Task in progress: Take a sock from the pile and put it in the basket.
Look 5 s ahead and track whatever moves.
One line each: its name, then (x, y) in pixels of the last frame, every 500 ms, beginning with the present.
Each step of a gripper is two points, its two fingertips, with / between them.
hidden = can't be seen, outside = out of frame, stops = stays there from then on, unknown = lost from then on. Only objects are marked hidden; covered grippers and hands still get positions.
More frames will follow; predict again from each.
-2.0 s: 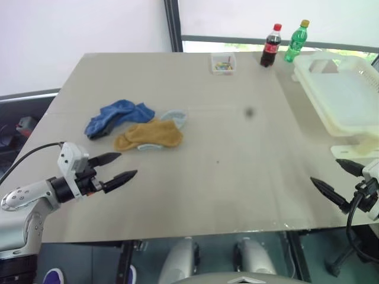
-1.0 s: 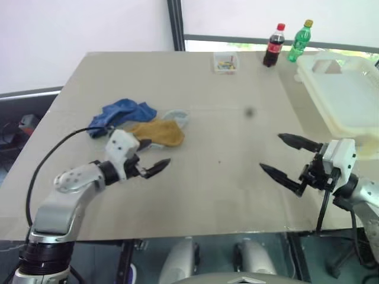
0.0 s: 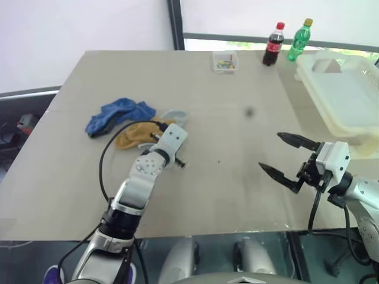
mustard sock: (152, 133) (163, 142) (161, 139) (148, 131) (148, 130) (166, 130) (181, 141) (206, 150) (226, 157) (235, 161) (237, 164)
mustard sock: (146, 131) (156, 138) (154, 136) (140, 131) (141, 130) (149, 130) stops
light gray sock: (167, 128) (178, 138) (176, 136) (163, 125) (163, 124) (171, 124) stops
left gripper: (166, 128)/(185, 148) (185, 147)/(191, 150) (181, 143)/(187, 146) (167, 128)/(173, 131) (164, 125)/(169, 127) (192, 128)/(196, 130) (205, 151)/(208, 153) (217, 155)/(221, 158) (223, 153)/(226, 156) (215, 147)/(220, 150) (212, 152)/(216, 154)
right gripper: (277, 134)/(259, 163) (279, 135)/(260, 163) (285, 138)/(265, 165) (287, 135)/(265, 162) (288, 135)/(266, 163) (289, 135)/(266, 162) (290, 135)/(267, 161) (291, 143)/(268, 165) (290, 151)/(266, 168) (276, 159)/(259, 167) (263, 166)/(259, 169)

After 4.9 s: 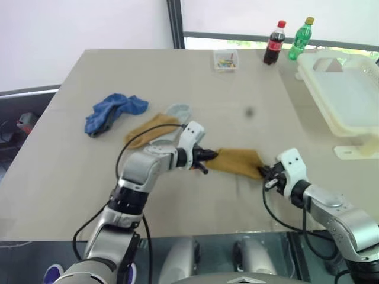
mustard sock: (236, 162) (241, 172) (244, 177) stops
mustard sock: (150, 130) (150, 130) (150, 130) (150, 130) (150, 130) (150, 129) (149, 130) (147, 130) (163, 129) (170, 145) (177, 161)
left gripper: (215, 153)/(218, 154) (199, 148)/(207, 154) (180, 127)/(193, 136) (174, 117)/(188, 125) (168, 115)/(191, 122) (156, 113)/(181, 118) (157, 115)/(168, 117) (158, 115)/(162, 117) (178, 120)/(182, 123) (188, 141)/(192, 144) (199, 162)/(203, 164)
right gripper: (261, 167)/(258, 169) (273, 165)/(265, 173) (279, 152)/(267, 165) (273, 128)/(259, 144) (275, 126)/(261, 142) (276, 125)/(261, 141) (277, 125)/(262, 140) (277, 126)/(262, 141) (278, 129)/(263, 143) (279, 132)/(264, 146) (280, 135)/(265, 149)

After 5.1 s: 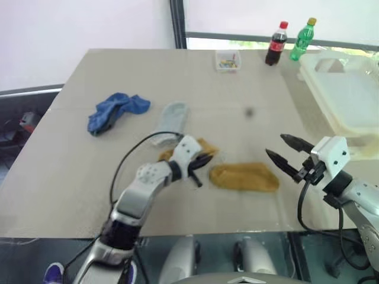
mustard sock: (189, 153) (203, 148) (217, 142) (221, 140) (221, 141) (224, 141) (231, 147) (239, 167) (242, 176) stops
blue socks: (117, 110) (116, 111) (114, 112) (111, 113) (109, 113) (110, 113) (111, 112) stops
left gripper: (210, 154)/(213, 156) (207, 144)/(214, 147) (205, 134)/(214, 137) (188, 132)/(200, 137) (189, 140)/(200, 145) (198, 142)/(205, 146) (207, 146)/(209, 148) (212, 166)/(214, 169) (213, 173)/(215, 176) (207, 172)/(210, 174) (217, 173)/(219, 175)
right gripper: (280, 135)/(265, 149) (272, 136)/(260, 146) (264, 137)/(254, 144) (248, 143)/(245, 145) (244, 144)/(241, 146) (246, 144)/(243, 146) (253, 150)/(251, 151) (264, 170)/(261, 172) (269, 175)/(265, 178) (269, 167)/(265, 172) (259, 176)/(256, 179)

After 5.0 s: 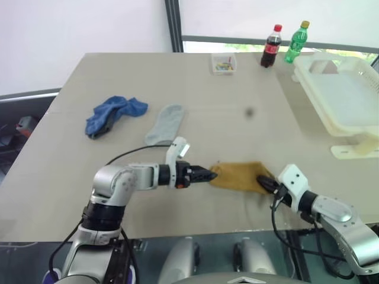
mustard sock: (242, 178) (248, 177) (259, 176) (262, 180) (263, 183) (259, 184) (262, 197) (262, 207) (256, 202) (286, 120) (355, 88)
mustard sock: (243, 176) (248, 175) (259, 172) (263, 177) (264, 181) (259, 182) (262, 194) (262, 205) (256, 200) (286, 118) (354, 86)
left gripper: (216, 173)/(217, 175) (236, 172)/(237, 175) (261, 171)/(262, 173) (277, 178)/(278, 179) (280, 182)/(282, 185) (240, 180)/(244, 190) (217, 170)/(220, 188) (214, 159)/(217, 177) (214, 152)/(218, 170) (221, 127)/(228, 143) (234, 92)/(245, 107)
right gripper: (259, 176)/(256, 179) (259, 177)/(256, 179) (262, 182)/(260, 184) (264, 186)/(261, 190) (275, 182)/(266, 194) (284, 152)/(261, 164) (266, 185)/(263, 188) (263, 196)/(261, 199) (261, 190)/(258, 193) (297, 115)/(293, 119) (367, 84)/(364, 88)

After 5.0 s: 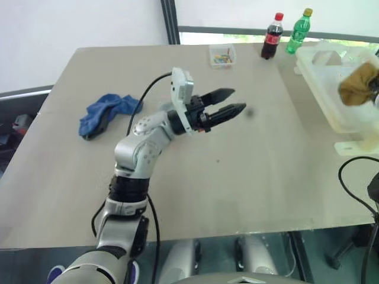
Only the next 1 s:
mustard sock: (359, 86) (356, 100) (353, 96)
mustard sock: (359, 84) (356, 99) (353, 95)
left gripper: (235, 90)/(246, 105) (240, 83)/(252, 98) (226, 102)/(235, 117)
right gripper: (372, 82)/(369, 86) (368, 94)/(365, 98) (339, 107)/(315, 114)

